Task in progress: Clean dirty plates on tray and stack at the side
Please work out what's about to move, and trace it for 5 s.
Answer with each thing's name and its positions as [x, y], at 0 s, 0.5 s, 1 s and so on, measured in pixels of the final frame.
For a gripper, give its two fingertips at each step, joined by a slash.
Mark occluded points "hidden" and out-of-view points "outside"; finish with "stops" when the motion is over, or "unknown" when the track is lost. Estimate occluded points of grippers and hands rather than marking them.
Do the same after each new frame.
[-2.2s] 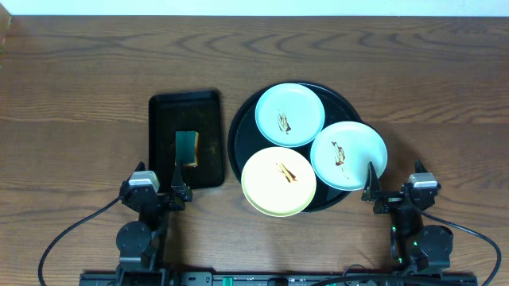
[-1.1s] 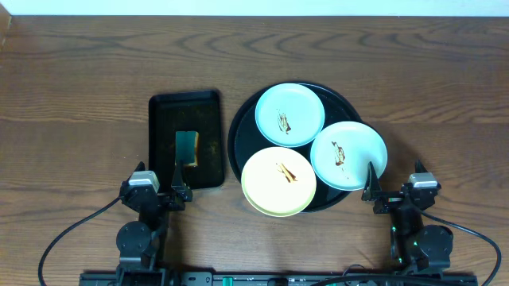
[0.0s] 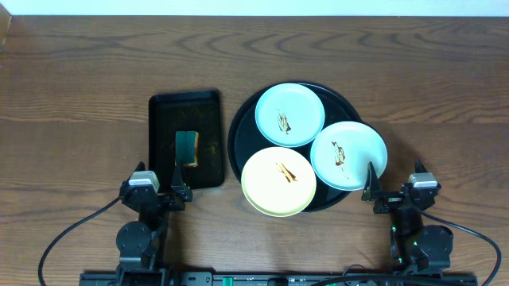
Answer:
robot's left gripper: [144, 165]/[179, 163] [145, 166]/[180, 164] [144, 164]/[179, 161] [148, 157]/[184, 153] [160, 138]/[193, 134] [169, 148]/[195, 144] [186, 151]/[188, 151] [178, 143]/[192, 142] [180, 151]/[195, 149] [187, 150]/[188, 150] [180, 136]/[182, 136]
robot's right gripper: [370, 163]/[414, 161] [371, 163]/[413, 162] [372, 168]/[413, 171] [369, 156]/[412, 161] [366, 155]/[408, 158] [366, 155]/[408, 158] [366, 155]/[408, 158] [366, 155]/[408, 158] [366, 155]/[408, 158] [366, 155]/[408, 158] [368, 150]/[410, 153]

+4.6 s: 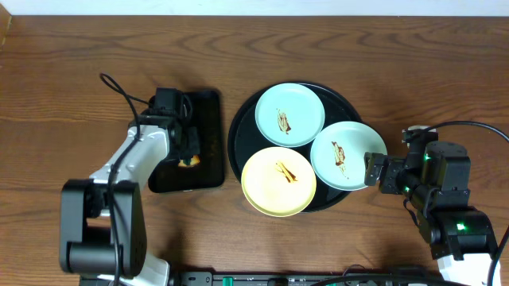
green and yellow sponge: [188, 150] [185, 141] [186, 132] [190, 129] [192, 129] [192, 131] [192, 133] [192, 133] [193, 126] [248, 137] [303, 148]
robot's left gripper: [186, 151]/[187, 150] [180, 137]/[182, 137] [184, 132]/[185, 132] [189, 128]/[190, 128] [189, 130]/[190, 130] [189, 132]/[190, 132] [189, 134]/[190, 134] [189, 134]/[190, 134] [192, 124]/[194, 124] [271, 116]/[272, 116] [338, 143]/[339, 143]
robot's right gripper: [366, 155]/[408, 158] [368, 150]/[410, 153] [368, 150]/[410, 153] [373, 150]/[416, 155] [374, 151]/[406, 157] [377, 162]/[390, 165] [384, 166]/[384, 166] stops

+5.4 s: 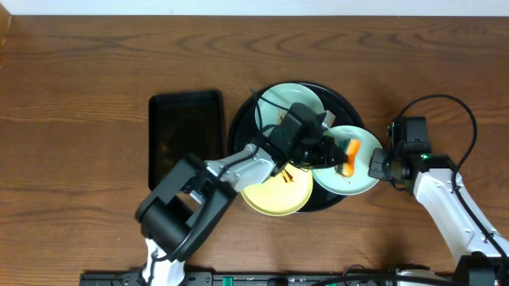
green and yellow sponge: [347, 157] [335, 150] [321, 146] [295, 145] [241, 142] [208, 139] [196, 137] stops
light blue plate: [347, 160] [346, 159] [345, 160] [345, 159] [356, 150] [379, 143] [391, 143] [394, 145] [394, 145] [392, 145] [389, 141]
robot's left gripper: [348, 158]/[349, 158] [343, 162]/[344, 162] [323, 145]/[325, 145] [302, 138]/[304, 138] [233, 142]/[234, 142] [196, 136]/[197, 135] stops
robot's right gripper: [383, 166]/[383, 166] [382, 166]/[382, 166] [381, 166]/[381, 166] [382, 163]/[382, 163] [393, 149]/[393, 149] [405, 122]/[405, 122] [400, 128]/[404, 128] [436, 149]/[450, 155] [424, 169]/[432, 175] [420, 169]/[420, 169] [427, 154]/[427, 154]

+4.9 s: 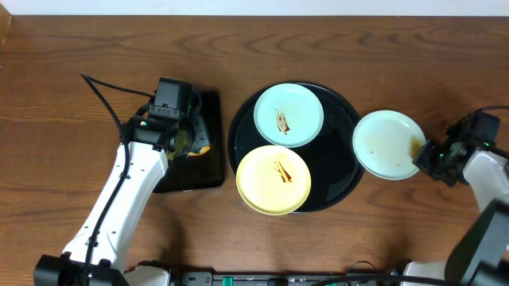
light blue plate: [390, 145] [382, 131] [360, 127] [346, 125] [351, 125] [376, 132] [406, 141] [426, 137] [433, 114] [422, 126] [423, 126]
robot's right gripper: [422, 161]/[422, 161] [420, 138]/[420, 138] [396, 119]/[396, 119] [370, 112]/[370, 112] [376, 109]/[376, 109] [403, 119]/[403, 119] [459, 143]/[459, 143] [456, 151]/[456, 151] [470, 129]/[470, 129] [452, 134]/[459, 138] [381, 135]/[388, 138]

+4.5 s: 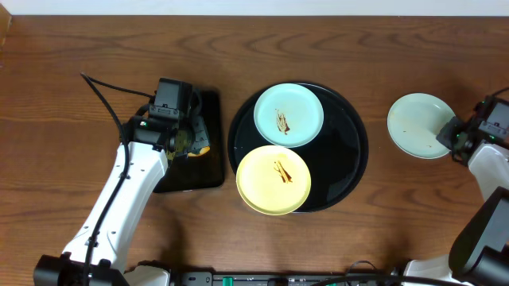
green and yellow sponge: [196, 138] [196, 139] [196, 140] [203, 140] [233, 134] [278, 155] [301, 169] [303, 176] [293, 173] [278, 165] [257, 152]
yellow plate: [274, 180] [276, 181] [278, 183] [280, 183] [285, 181] stops
robot's left gripper: [193, 137]/[195, 136] [193, 139]/[194, 138] [193, 139]/[194, 138] [193, 139]/[194, 139] [223, 131]/[225, 131] [282, 154]/[284, 154] [302, 170]/[303, 169] [305, 180]/[306, 180] [290, 177]/[292, 176] [275, 164]/[276, 164] [249, 146]/[250, 146]
robot's right gripper: [452, 134]/[459, 138] [381, 135]/[388, 138] [315, 180]/[323, 181] [310, 186]/[310, 186] [319, 173]/[319, 173] [319, 173]/[319, 173] [319, 173]/[319, 173] [319, 173]/[319, 173] [320, 176]/[320, 176] [321, 176]/[321, 176] [322, 176]/[325, 176]

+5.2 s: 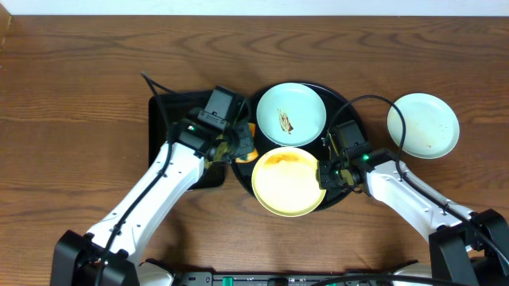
green and yellow sponge: [247, 144] [223, 145] [209, 146] stops
yellow plate: [289, 182] [286, 181] [293, 184] [311, 194] [325, 202] [334, 198] [342, 196] [348, 180] [354, 150] [355, 126] [348, 118]
robot's left gripper: [243, 143]/[245, 143] [207, 144]/[208, 143] stops
robot's right gripper: [318, 176]/[331, 176] [320, 186]/[320, 186] [328, 188]/[328, 188] [347, 179]/[347, 179] [364, 185]/[364, 185] [368, 185]/[368, 185] [376, 186]/[376, 186] [389, 177]/[389, 177] [398, 134]/[398, 134] [378, 110]/[378, 110] [377, 105]/[377, 105]

